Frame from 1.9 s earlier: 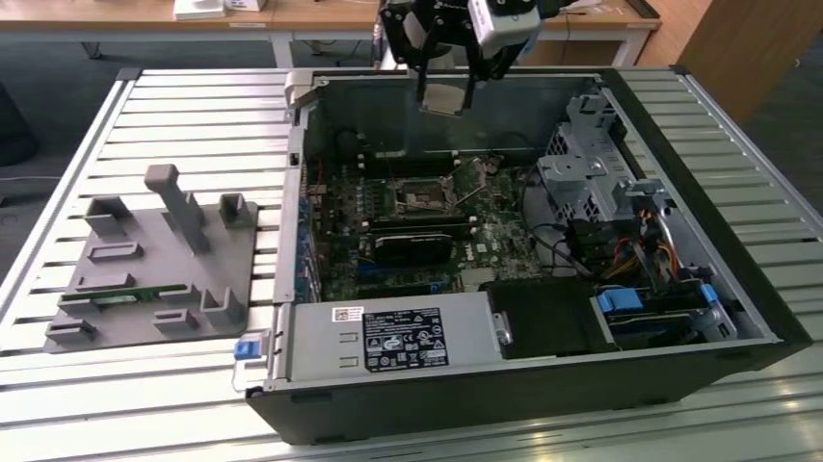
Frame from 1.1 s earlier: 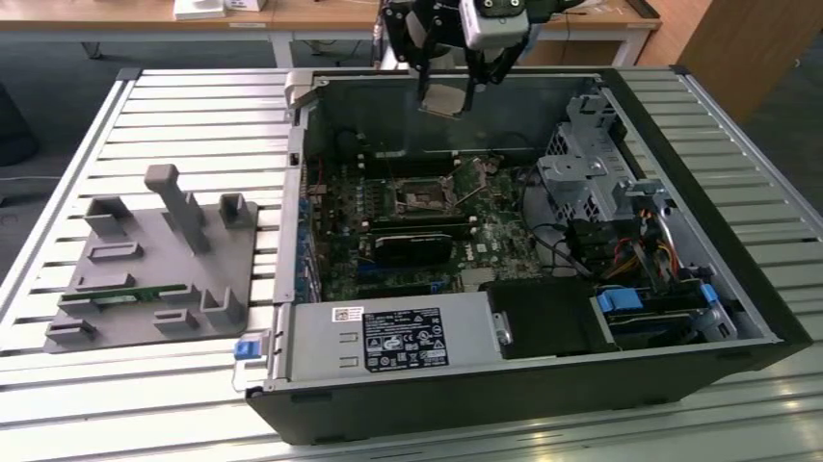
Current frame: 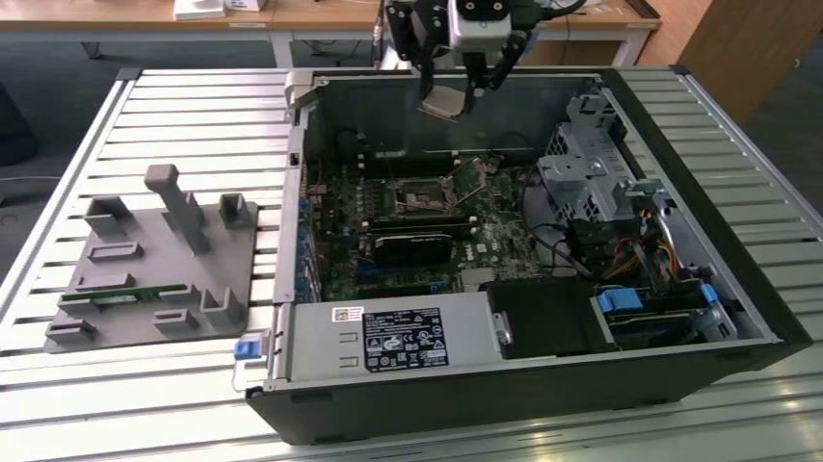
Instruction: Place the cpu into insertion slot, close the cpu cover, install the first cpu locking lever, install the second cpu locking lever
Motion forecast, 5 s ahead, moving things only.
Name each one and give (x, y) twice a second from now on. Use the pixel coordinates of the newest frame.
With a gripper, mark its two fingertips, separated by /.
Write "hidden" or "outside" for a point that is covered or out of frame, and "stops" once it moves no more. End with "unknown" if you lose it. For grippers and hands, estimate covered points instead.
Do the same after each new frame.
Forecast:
gripper: (466, 120)/(429, 108) (465, 121)/(430, 108) (464, 122)/(429, 108) (460, 123)/(426, 108) (459, 124)/(425, 108) (458, 126)/(427, 108) (458, 128)/(429, 109) (458, 131)/(431, 111) (458, 134)/(432, 113) (457, 138)/(434, 115) (455, 141)/(437, 118)

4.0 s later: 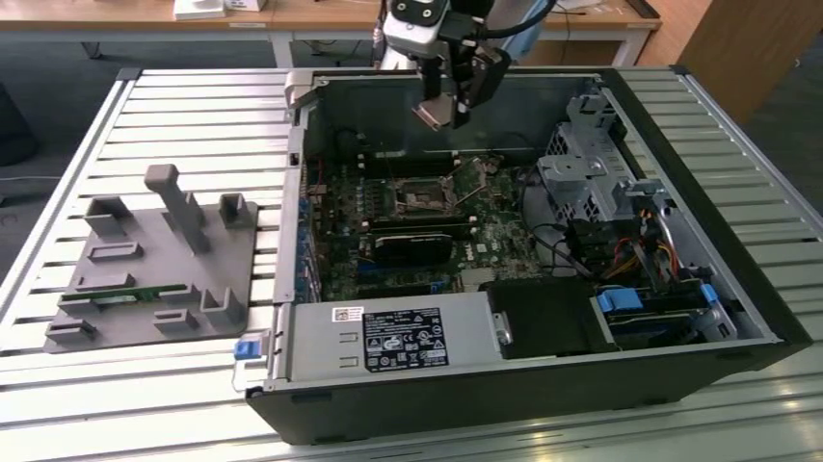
silver square CPU: (437, 112) (437, 113) (437, 115) (437, 116) (437, 118) (436, 122) (435, 127) (435, 132) (434, 136) (433, 140) (432, 143)
gripper: (458, 134)/(432, 113) (457, 138)/(434, 115) (455, 141)/(437, 118) (454, 143)/(438, 119) (453, 144)/(437, 119) (452, 147)/(437, 122) (451, 152)/(436, 128) (449, 158)/(437, 133) (448, 161)/(438, 136) (446, 165)/(437, 140) (444, 169)/(437, 144)

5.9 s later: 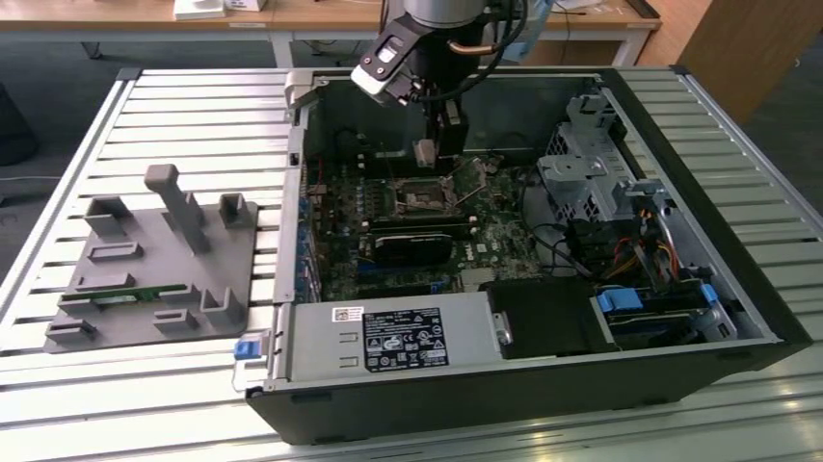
silver square CPU: (431, 151) (430, 154) (429, 156) (429, 158) (429, 160) (428, 162) (427, 165) (427, 169) (426, 174) stops
gripper: (443, 177)/(435, 153) (442, 180)/(434, 156) (441, 182)/(433, 157) (441, 184)/(432, 160) (440, 186)/(432, 163) (439, 187)/(431, 163) (437, 189)/(430, 166) (436, 194)/(428, 171) (434, 198)/(428, 175) stops

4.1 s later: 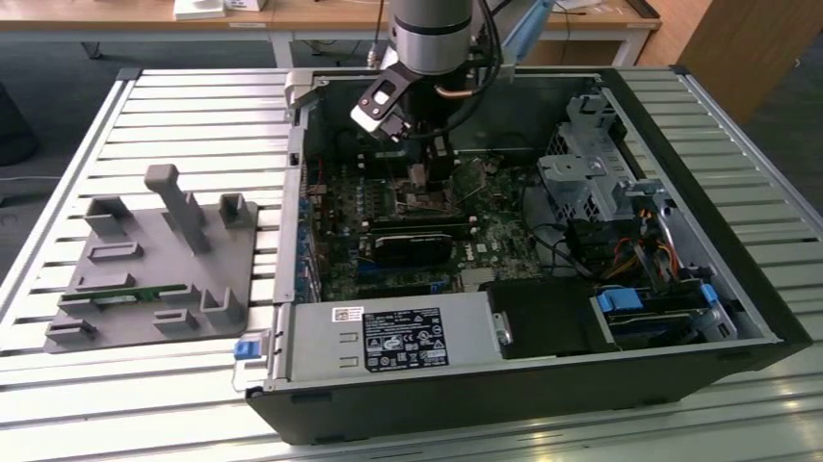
silver square CPU: (426, 175) (426, 176) (426, 178) (426, 179) (425, 182) (424, 184) (424, 187) stops
gripper: (434, 199)/(427, 176) (433, 201)/(427, 178) (433, 202)/(427, 179) (433, 204)/(427, 181) (431, 207)/(426, 184) (431, 209)/(426, 186) (430, 212)/(425, 189) stops

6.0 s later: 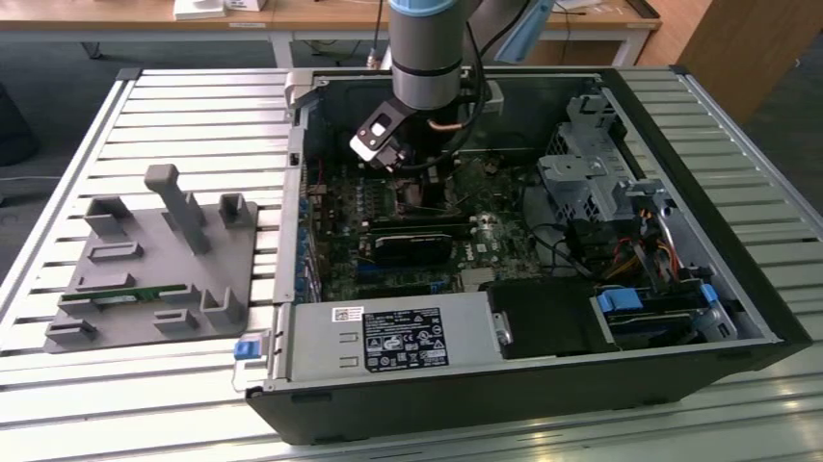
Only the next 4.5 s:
gripper: (428, 219)/(423, 197) (428, 220)/(423, 197) (428, 220)/(423, 197) (428, 221)/(423, 195) (428, 220)/(423, 193) (429, 215)/(424, 190) (428, 208)/(425, 193) (427, 202)/(426, 198) stops

